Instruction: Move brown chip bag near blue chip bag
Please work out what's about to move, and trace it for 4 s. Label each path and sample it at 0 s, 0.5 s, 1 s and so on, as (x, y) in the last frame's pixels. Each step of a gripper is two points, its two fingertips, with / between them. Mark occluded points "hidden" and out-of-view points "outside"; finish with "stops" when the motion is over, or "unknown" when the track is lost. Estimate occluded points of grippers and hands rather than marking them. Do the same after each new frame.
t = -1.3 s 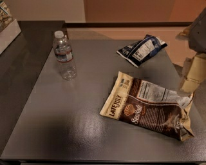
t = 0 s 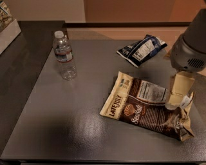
brown chip bag: (149, 105) (149, 105) (148, 105) (147, 101) (146, 93) (145, 84) (146, 73) (143, 67) (142, 64)
robot gripper: (171, 107)/(165, 58) (169, 114)/(163, 67) (167, 115)/(161, 77) (165, 110)/(160, 83) (164, 96)/(160, 78) (162, 82)/(160, 72) (161, 71)/(159, 63) (158, 64)/(156, 57) (156, 61)/(154, 54)

